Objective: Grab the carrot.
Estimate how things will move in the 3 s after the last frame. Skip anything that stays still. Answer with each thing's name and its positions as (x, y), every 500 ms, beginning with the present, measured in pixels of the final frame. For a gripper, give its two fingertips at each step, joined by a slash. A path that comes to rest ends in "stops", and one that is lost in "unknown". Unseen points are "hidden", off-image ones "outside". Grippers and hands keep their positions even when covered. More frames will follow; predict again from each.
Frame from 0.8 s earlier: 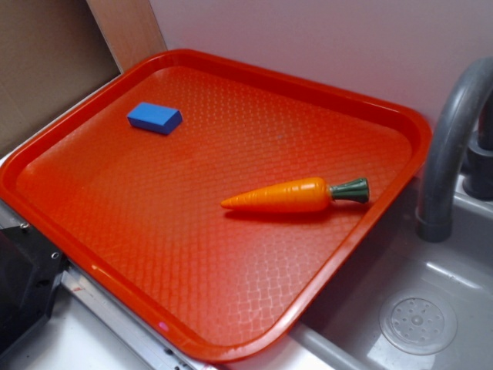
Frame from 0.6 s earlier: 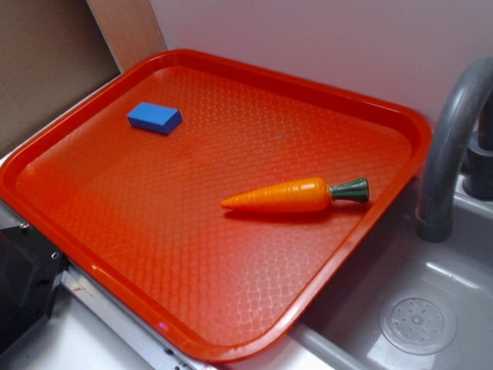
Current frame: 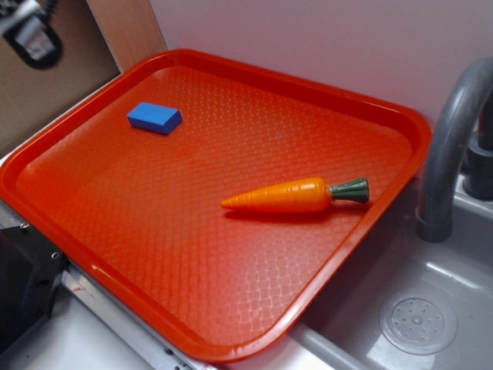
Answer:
orange toy carrot: (296, 196) (296, 196) (296, 196) (297, 195) (291, 195) (220, 137) (112, 39)
robot's right gripper: (24, 16)/(48, 42) (194, 83)/(202, 127) (290, 149)/(297, 195) (327, 183)/(331, 230) (326, 184)/(329, 223) (270, 124)/(278, 161) (121, 14)/(152, 35)

